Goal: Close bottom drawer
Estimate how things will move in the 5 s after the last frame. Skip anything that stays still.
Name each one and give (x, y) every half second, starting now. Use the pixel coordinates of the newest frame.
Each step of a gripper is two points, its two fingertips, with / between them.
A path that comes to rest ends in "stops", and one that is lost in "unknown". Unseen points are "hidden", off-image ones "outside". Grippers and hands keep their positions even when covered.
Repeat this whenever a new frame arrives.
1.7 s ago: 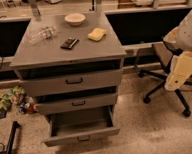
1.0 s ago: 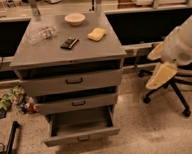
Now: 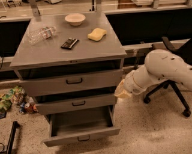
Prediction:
robot gripper with yellow fingers: (115, 93)/(115, 95) (112, 96)/(112, 98) (107, 102)/(107, 104) (101, 110)/(101, 112) (100, 113)/(100, 115) (97, 119)/(97, 121) (95, 123)/(96, 125) (95, 127)/(95, 129) (95, 131)/(95, 133) (94, 134)/(94, 136) (94, 136)/(94, 138)

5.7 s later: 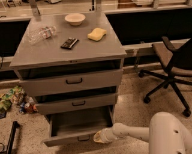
grey drawer with black handle: (82, 126) (81, 125) (81, 123) (81, 122) (81, 120) (80, 119) stops
robot gripper with yellow fingers: (94, 138)/(94, 140) (94, 135)/(95, 137) (95, 132)/(95, 134) (95, 128)/(96, 130) (96, 125)/(96, 127) (96, 122)/(97, 124) (96, 120)/(97, 122) (96, 119)/(97, 121) (97, 119)/(97, 121) (99, 119)/(100, 121) (99, 121)/(99, 123)

